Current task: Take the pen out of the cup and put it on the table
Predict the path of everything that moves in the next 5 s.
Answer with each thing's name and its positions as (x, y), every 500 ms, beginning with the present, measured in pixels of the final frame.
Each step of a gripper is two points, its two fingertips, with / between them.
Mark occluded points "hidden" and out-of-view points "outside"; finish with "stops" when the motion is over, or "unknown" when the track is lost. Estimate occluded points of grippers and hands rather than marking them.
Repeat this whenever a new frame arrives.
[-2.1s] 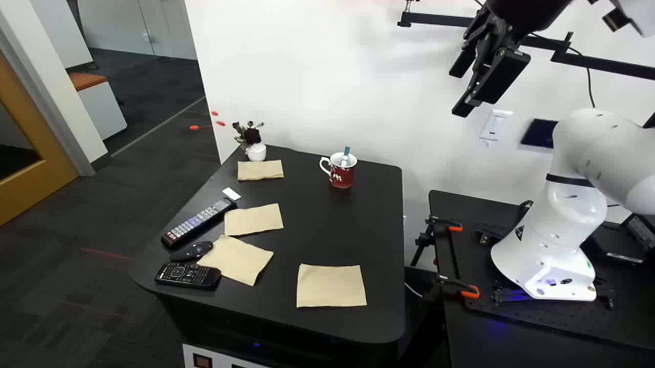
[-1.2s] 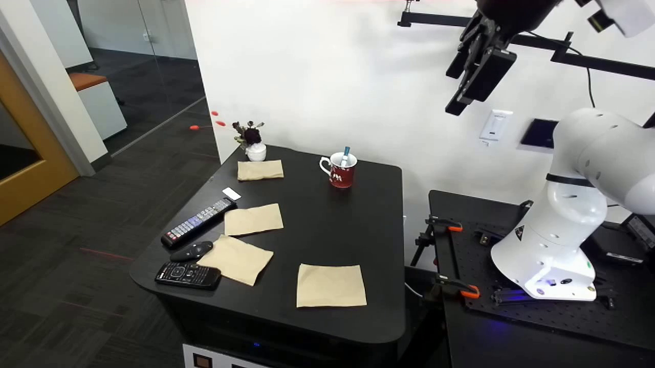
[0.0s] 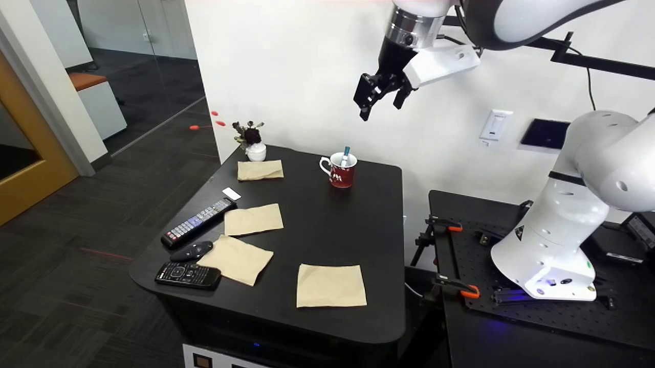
gripper: (394, 107)/(364, 117) (388, 121)/(355, 124) (379, 126)/(348, 124) (375, 127)/(346, 123) (375, 126)/(346, 122) (373, 132)/(346, 124) (370, 141)/(345, 135) (360, 148)/(335, 143) (354, 151)/(338, 149) (356, 152)/(343, 151) (356, 154)/(343, 153)

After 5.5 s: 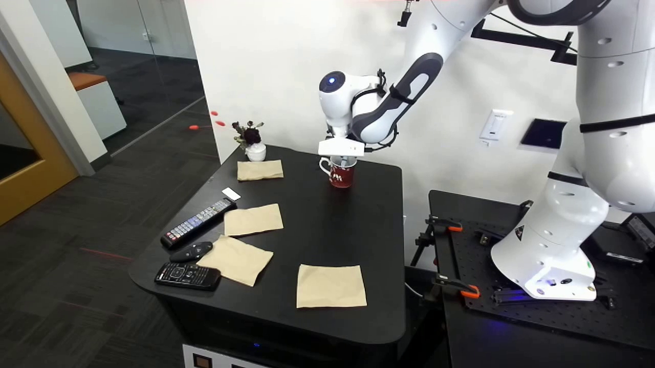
green and white marker pen: (344, 164) (343, 165) (342, 166) (343, 157) (347, 146) (352, 139) (344, 156) (338, 184) (333, 202) (330, 210) (327, 213)
gripper: (355, 155)/(342, 155) (350, 154)/(343, 154) (346, 155)/(341, 154) (345, 146)/(340, 146) (354, 129)/(349, 129) (359, 122)/(353, 122) (346, 139)/(341, 140) (336, 168)/(330, 170) (329, 189)/(324, 192) (324, 197)/(320, 200) (321, 198)/(316, 202)

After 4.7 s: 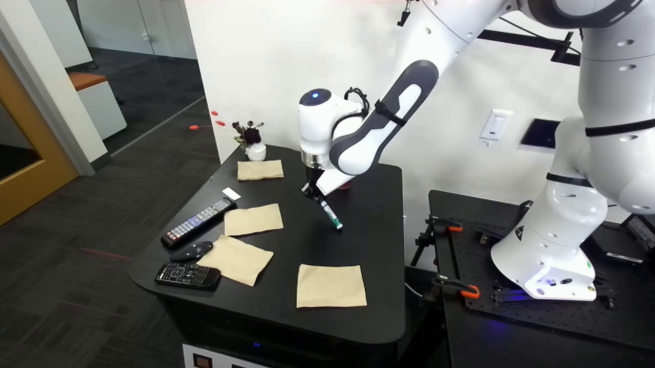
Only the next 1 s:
gripper: (323, 198)/(319, 201) (322, 195)/(313, 202) (326, 187)/(305, 201)

